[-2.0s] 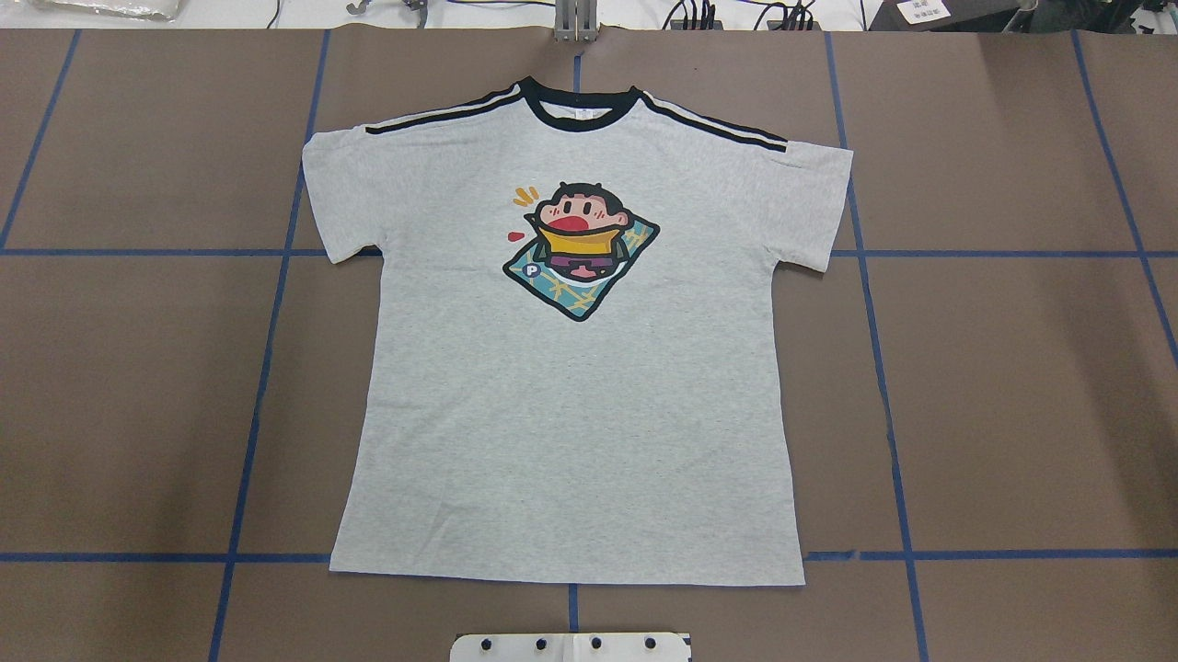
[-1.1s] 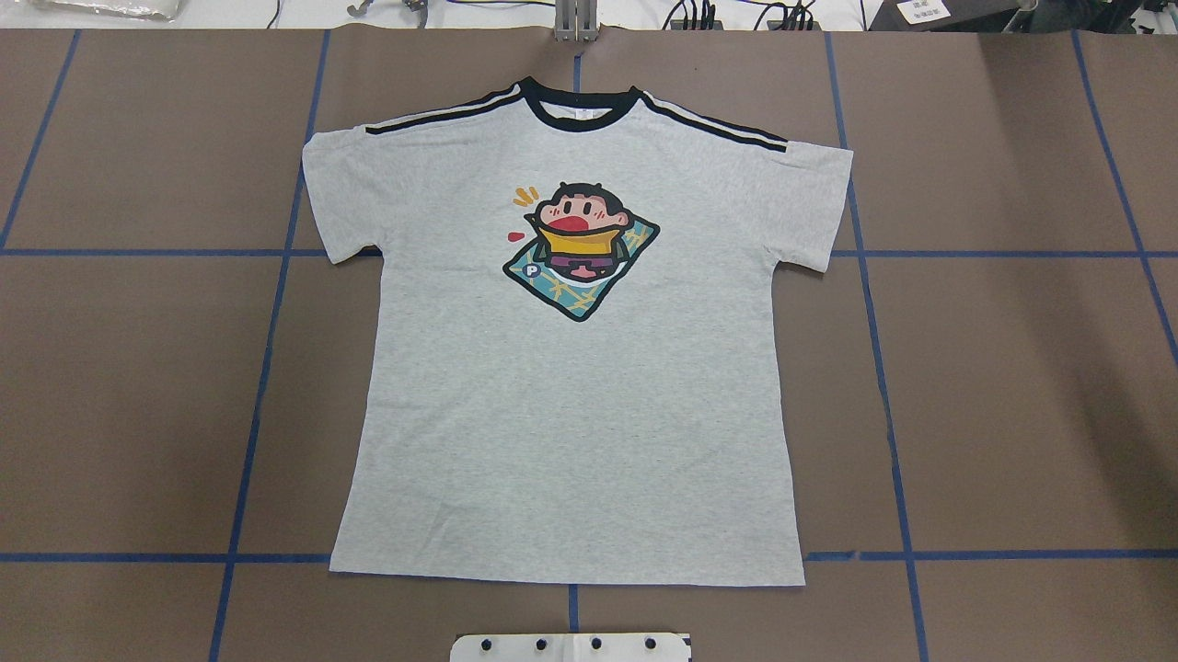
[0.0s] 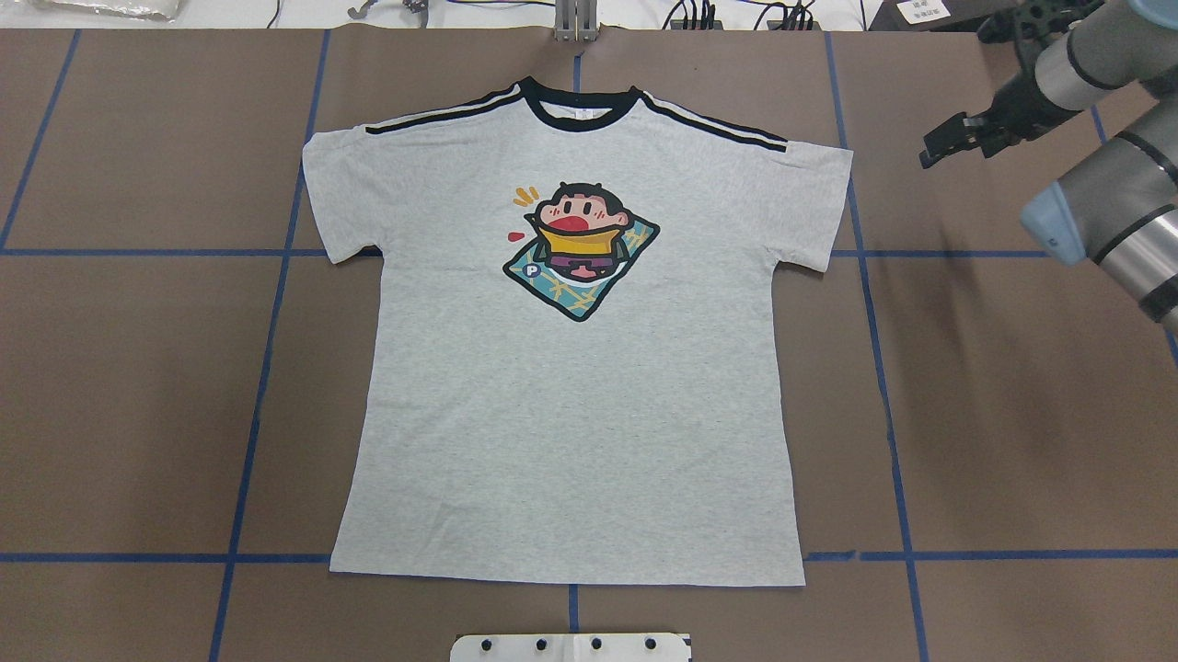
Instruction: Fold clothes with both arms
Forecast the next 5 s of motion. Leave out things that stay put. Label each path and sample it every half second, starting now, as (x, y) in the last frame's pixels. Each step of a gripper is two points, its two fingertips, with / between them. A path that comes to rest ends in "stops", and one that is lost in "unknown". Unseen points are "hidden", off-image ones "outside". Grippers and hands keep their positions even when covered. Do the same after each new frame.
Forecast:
robot's right gripper: (922, 163)/(979, 152) (838, 154)/(893, 141) (816, 157)/(869, 146) (822, 163)/(870, 153) (826, 159)/(865, 152) (833, 159)/(857, 154) (834, 159)/(855, 155) (836, 161)/(858, 157) (836, 161)/(858, 157) (836, 151)/(837, 151) (802, 124)/(803, 124)

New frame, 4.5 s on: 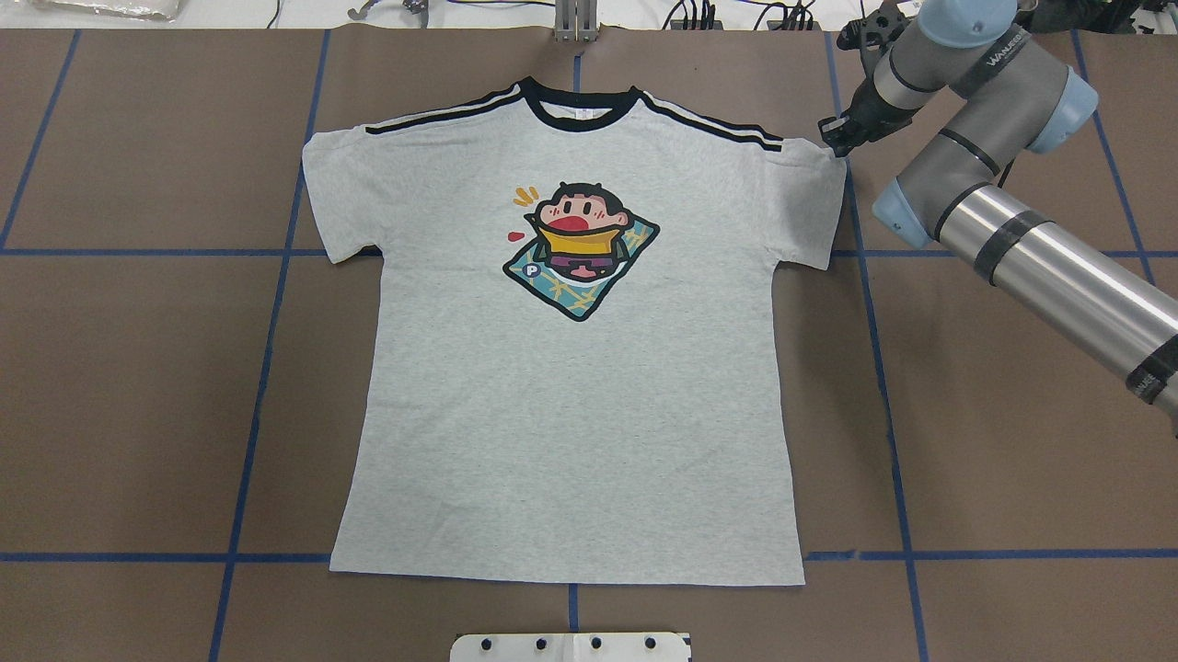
robot's left gripper: outside outside outside outside outside outside outside (25, 101)/(92, 112) (182, 125)/(240, 120) (240, 116)/(297, 113) (287, 143)/(343, 144)
robot's right gripper: (837, 152)/(838, 151) (805, 125)/(805, 125) (731, 139)/(731, 139) (690, 143)/(690, 143) (650, 148)/(650, 148) (635, 156)/(652, 157) (621, 146)/(675, 150) (674, 133)/(741, 139) (792, 151)/(864, 152) (853, 188)/(928, 189) (854, 193)/(929, 194)

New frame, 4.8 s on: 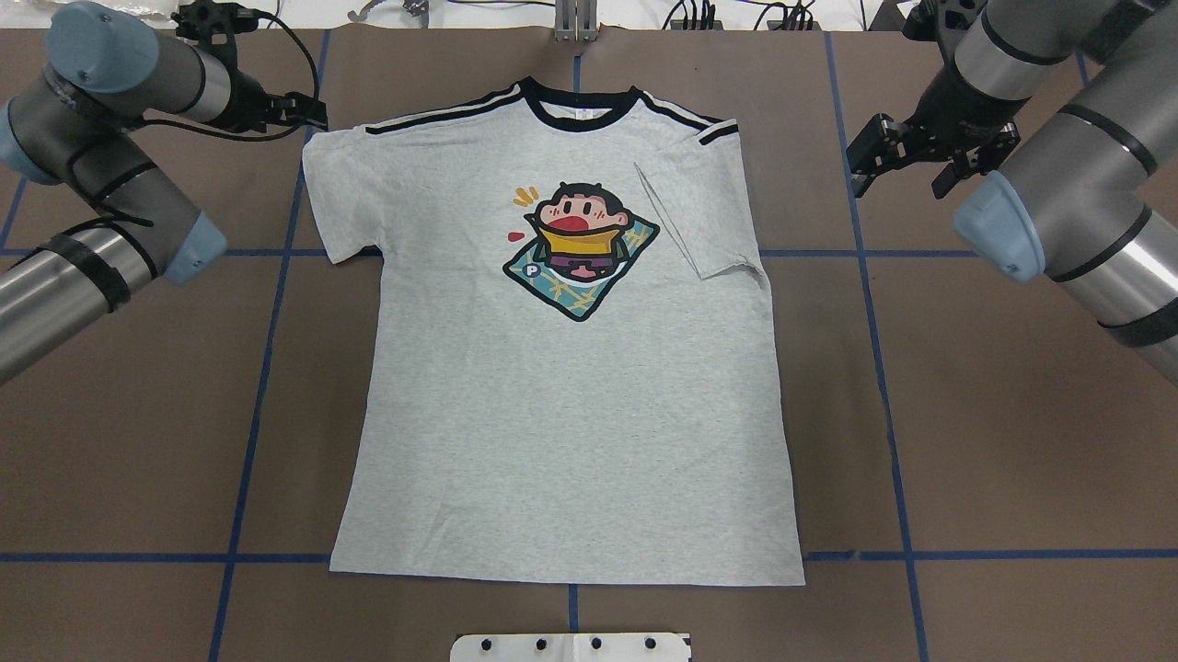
robot's left gripper: (269, 128)/(326, 128) (289, 152)/(342, 153) (296, 158)/(331, 159) (310, 158)/(327, 158) (329, 147)/(332, 147) (354, 133)/(357, 133) (422, 138)/(425, 138) (468, 154)/(471, 153) (490, 156)/(492, 155) (487, 161)/(502, 157) (469, 159)/(526, 142)

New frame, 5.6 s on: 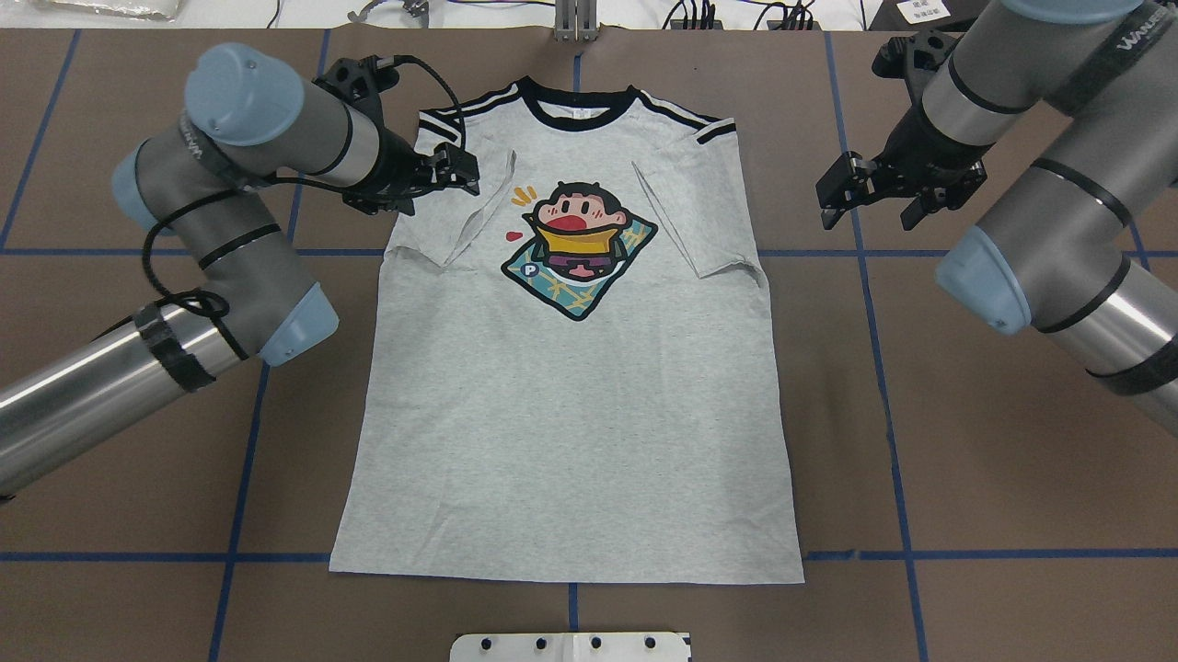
robot's left gripper: (416, 208)/(475, 190) (332, 263)/(396, 249) (291, 289)/(358, 276) stops
robot's right gripper: (828, 225)/(900, 225) (804, 304)/(881, 306) (743, 428)/(820, 431) (764, 505)/(836, 505) (764, 529)/(836, 531) (763, 556)/(833, 558) (757, 569)/(819, 570) (763, 575)/(809, 575) (771, 579)/(800, 579) (779, 578)/(791, 578) (777, 576)/(780, 577)

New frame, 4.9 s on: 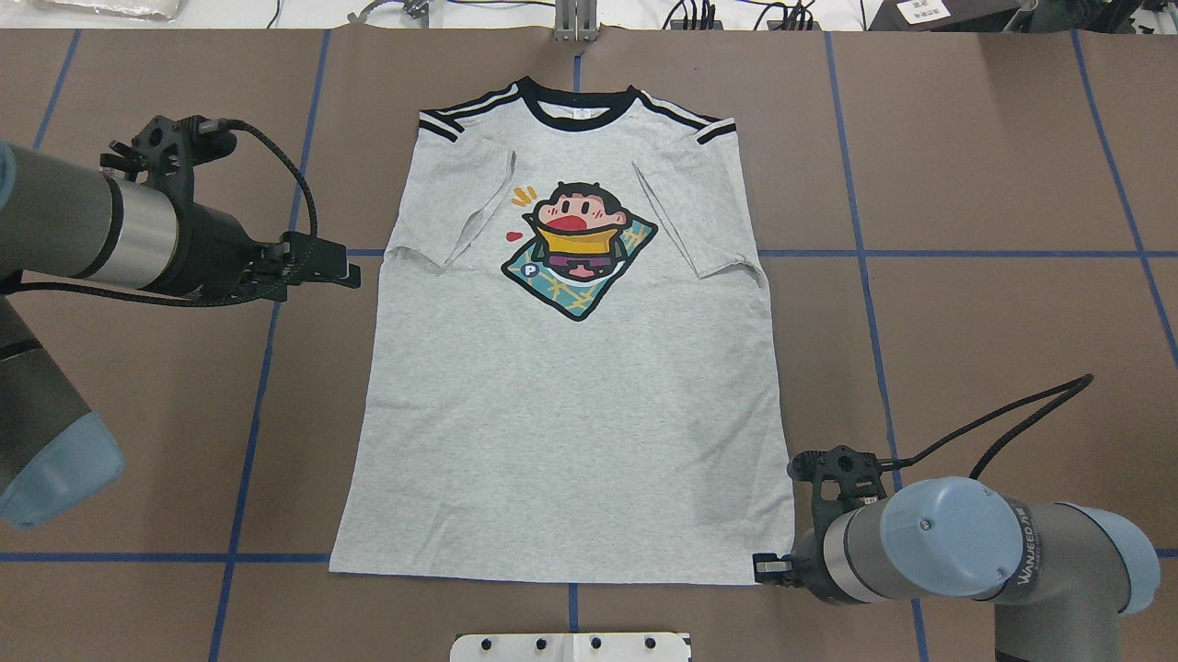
robot's left gripper: (290, 290)/(357, 279) (275, 349)/(343, 338) (304, 486)/(374, 470) (303, 554)/(374, 534) (308, 561)/(370, 543) (311, 562)/(364, 547) (312, 574)/(365, 559) (315, 575)/(368, 561) (316, 575)/(369, 561) (327, 573)/(366, 562) (336, 567)/(361, 560)
robot's right gripper: (779, 577)/(782, 577) (771, 569)/(774, 569) (767, 543)/(771, 543) (760, 534)/(763, 534) (759, 529)/(762, 529) (761, 524)/(764, 524) (763, 518)/(766, 518) stops

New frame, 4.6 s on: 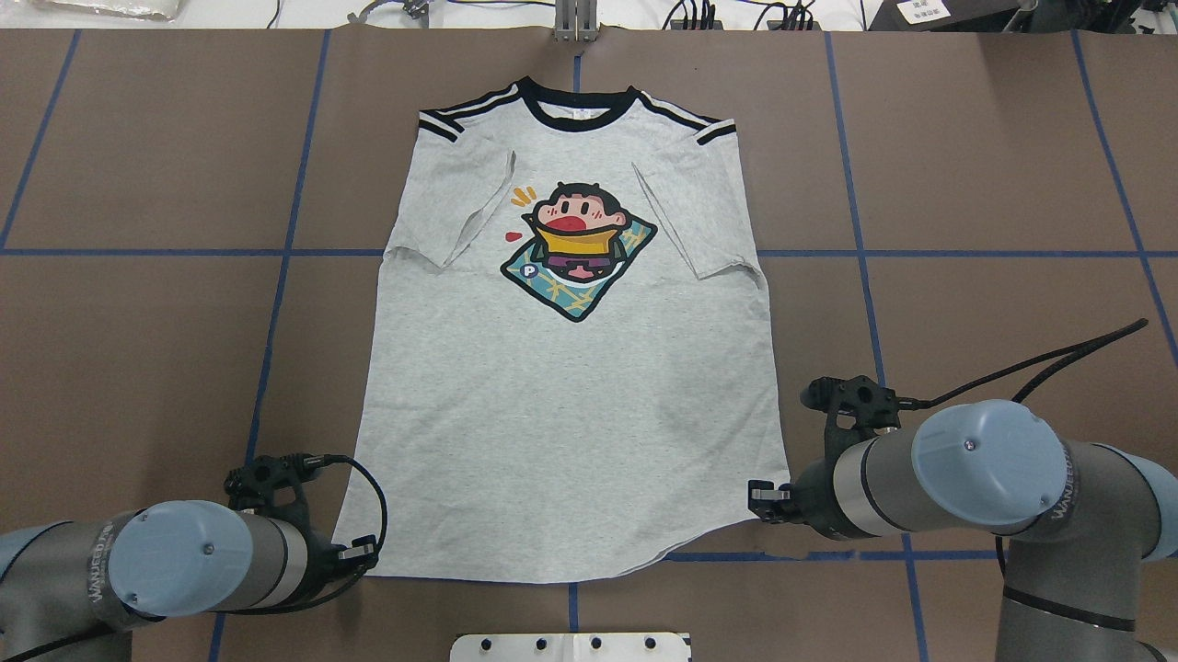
grey cartoon print t-shirt: (569, 344) (569, 344) (569, 344) (568, 343) (568, 357) (570, 399) (573, 441) (573, 455) (569, 401) (567, 356) (567, 343)
robot's left gripper: (330, 572)/(364, 563) (336, 565)/(360, 559) (340, 561)/(358, 555) (354, 555)/(357, 555) (353, 559)/(356, 558) (335, 590)/(338, 589) outside outside (283, 496)/(286, 495) (300, 381)/(303, 380) (318, 320)/(321, 319)
robot's right gripper: (766, 513)/(769, 514) (767, 513)/(770, 513) (768, 511)/(771, 512) (771, 505)/(774, 506) (786, 493)/(789, 494) (827, 523)/(830, 524) (891, 601)/(894, 602) (896, 542)/(899, 543) (844, 395)/(847, 396) (792, 276)/(795, 278) (772, 238)/(775, 239)

